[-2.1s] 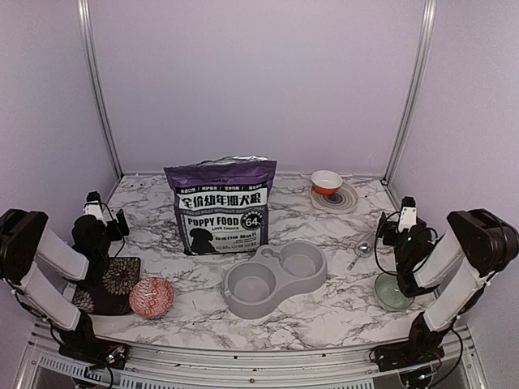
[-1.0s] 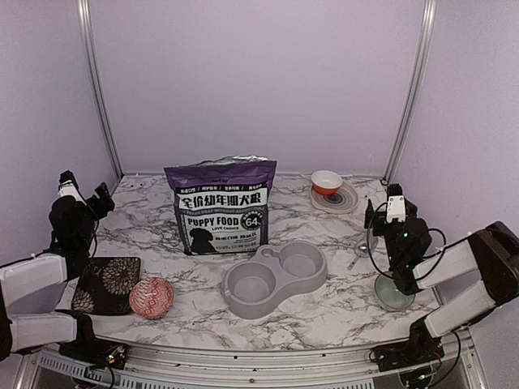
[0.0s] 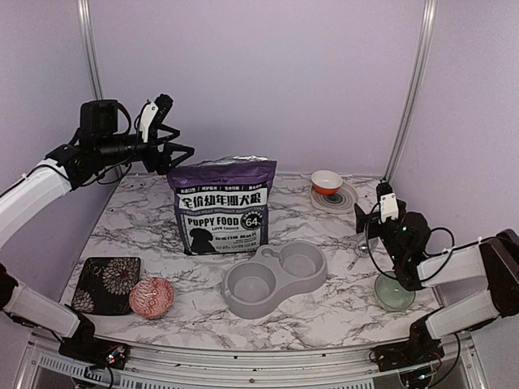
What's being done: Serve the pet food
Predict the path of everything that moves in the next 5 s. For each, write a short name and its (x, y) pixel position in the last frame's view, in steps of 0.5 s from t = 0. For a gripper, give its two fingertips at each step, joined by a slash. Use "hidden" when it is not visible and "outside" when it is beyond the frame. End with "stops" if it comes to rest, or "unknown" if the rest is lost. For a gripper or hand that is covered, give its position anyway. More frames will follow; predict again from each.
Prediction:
robot's left gripper: (180, 135)/(194, 152) (213, 151)/(218, 168) (223, 167)/(224, 171) (223, 166)/(223, 166) (218, 158)/(218, 158) (213, 151)/(224, 162) (225, 148)/(235, 163) (236, 154)/(236, 154) (233, 145)/(234, 145) (219, 134)/(240, 141) (209, 142)/(229, 150)

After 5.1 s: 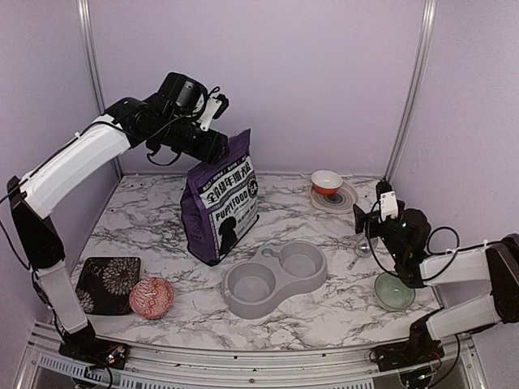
robot's left gripper: (207, 146)/(228, 154) (212, 161)/(213, 161) (209, 160)/(209, 160) (210, 143)/(232, 142) (175, 139)/(197, 136) (195, 139)/(208, 135) (207, 143)/(217, 140) (212, 144)/(221, 141) (213, 140)/(223, 138) (213, 142)/(222, 140) (218, 144)/(220, 144)
robot's right gripper: (354, 206)/(384, 198) (354, 206)/(384, 198) (354, 205)/(384, 198) (349, 196)/(377, 190) (325, 167)/(353, 161) (287, 147)/(316, 144) (321, 180)/(351, 177) (337, 201)/(368, 201) (319, 177)/(346, 181) (290, 161)/(316, 163) (283, 160)/(309, 162)

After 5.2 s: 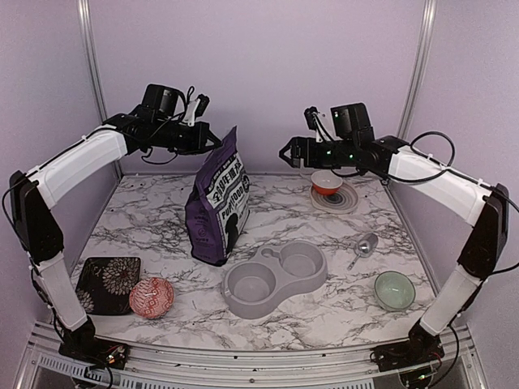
robot's left gripper: (220, 145)/(220, 145) (223, 147)/(223, 147) (223, 147)/(223, 147) (224, 148)/(225, 148) (224, 149)/(224, 149) (224, 151)/(224, 151) (227, 152)/(227, 152) (228, 154)/(228, 154) (232, 158)/(232, 158) (235, 159)/(235, 159) (236, 161)/(236, 161)
robot's right gripper: (279, 155)/(304, 157) (244, 152)/(267, 155) (230, 142)/(244, 152) (224, 144)/(231, 150) (226, 146)/(228, 148) (229, 151)/(230, 151) (230, 139)/(234, 141) (233, 144)/(233, 145) (238, 147)/(238, 147) (237, 150)/(241, 151) (239, 152)/(239, 152)

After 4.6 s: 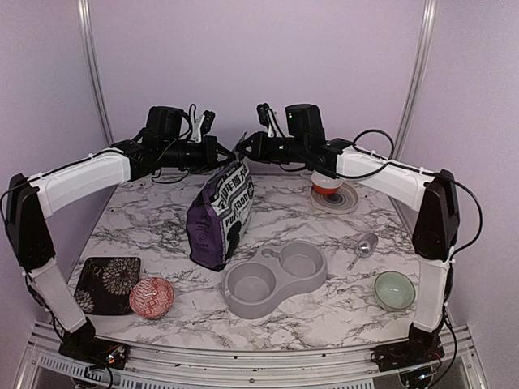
purple puppy food bag: (221, 208) (222, 210) (222, 213) (220, 212) (218, 212) (217, 214) stops
robot's left gripper: (235, 159)/(235, 159) (237, 163)/(237, 163) (237, 167)/(237, 167) (227, 159)/(227, 159) (225, 160)/(225, 160) (224, 160)/(224, 160) (221, 162)/(221, 162) (220, 164)/(220, 164) stops
robot's right gripper: (237, 150)/(240, 151) (243, 153)/(243, 153) (247, 157)/(247, 157) (245, 167)/(258, 166) (236, 183)/(248, 183) (229, 174)/(240, 176) (222, 160)/(233, 166) (222, 163)/(225, 164) (235, 172)/(235, 172) (234, 169)/(248, 173) (225, 159)/(239, 165)

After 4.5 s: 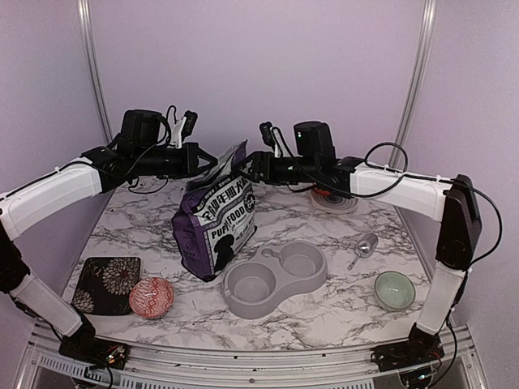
purple puppy food bag: (215, 215) (215, 215) (215, 215) (215, 215) (215, 215) (215, 215) (215, 213) (216, 212) (217, 212) (218, 212) (227, 211)
robot's left gripper: (217, 164)/(217, 164) (217, 164)/(217, 164) (217, 165)/(217, 165) (195, 168)/(209, 169) (192, 177)/(207, 184) (195, 176)/(203, 181) (186, 170)/(190, 171) (183, 158)/(196, 162) (195, 159)/(209, 166) (210, 170)/(211, 171) (203, 164)/(203, 164)
robot's right gripper: (234, 169)/(248, 173) (225, 159)/(239, 165) (225, 170)/(229, 171) (227, 170)/(227, 170) (226, 170)/(227, 170) (227, 170)/(227, 170) (228, 172)/(228, 172) (231, 172)/(231, 172) (233, 172)/(233, 172) (233, 172)/(233, 172) (256, 163)/(256, 163)

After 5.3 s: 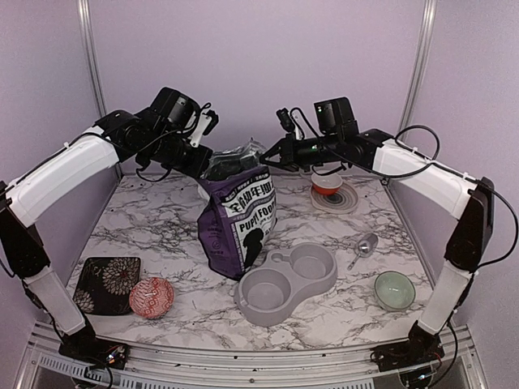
purple puppy food bag: (237, 211) (237, 211) (236, 211) (228, 209) (223, 206) (220, 204) (220, 204) (221, 204) (222, 203) (223, 198) (222, 202)
robot's left gripper: (205, 165)/(206, 166) (208, 144)/(225, 154) (237, 154)/(240, 156) (214, 150)/(214, 150) (201, 153)/(201, 153) (206, 154)/(207, 154) (208, 154)/(208, 154) (210, 154)/(210, 154) (204, 152)/(204, 152) (196, 151)/(197, 151) (200, 158)/(200, 158)
robot's right gripper: (262, 159)/(263, 159) (263, 131)/(276, 136) (271, 159)/(285, 162) (274, 154)/(288, 156) (258, 121)/(273, 125) (222, 135)/(240, 137) (224, 148)/(242, 150) (223, 162)/(231, 163) (235, 155)/(235, 155) (253, 146)/(253, 146) (251, 137)/(270, 130)

